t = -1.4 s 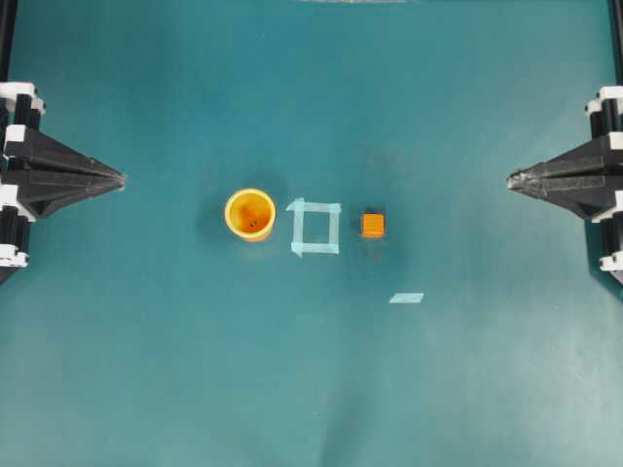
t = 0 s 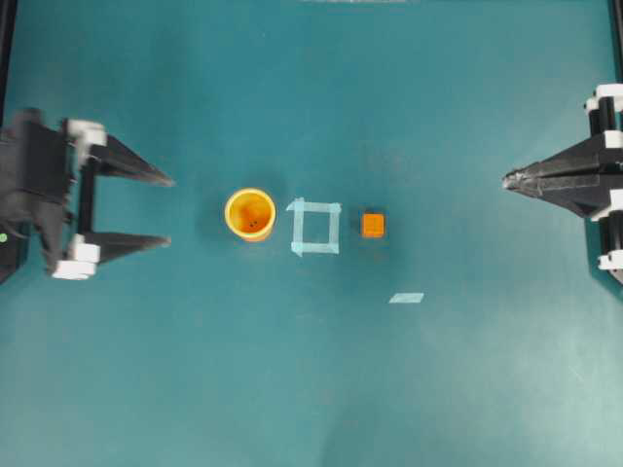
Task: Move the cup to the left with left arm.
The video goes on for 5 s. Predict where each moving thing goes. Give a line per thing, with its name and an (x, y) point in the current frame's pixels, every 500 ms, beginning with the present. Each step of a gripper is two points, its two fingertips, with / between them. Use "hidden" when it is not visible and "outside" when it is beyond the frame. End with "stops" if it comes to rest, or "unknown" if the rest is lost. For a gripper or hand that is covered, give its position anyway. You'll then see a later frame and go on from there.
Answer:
orange cup: (250, 215) (250, 215) (250, 215) (252, 215) (253, 214) (257, 212) (254, 215) (233, 217) (190, 219) (149, 222) (108, 226)
left gripper: (174, 183)/(170, 241) (207, 190)/(206, 242) (224, 183)/(226, 234) (241, 186)/(244, 237) (257, 190)/(261, 240) (264, 190)/(269, 238) (259, 192)/(265, 242) (238, 194)/(245, 246) (196, 196)/(203, 249) (156, 198)/(162, 253) (116, 200)/(122, 256)

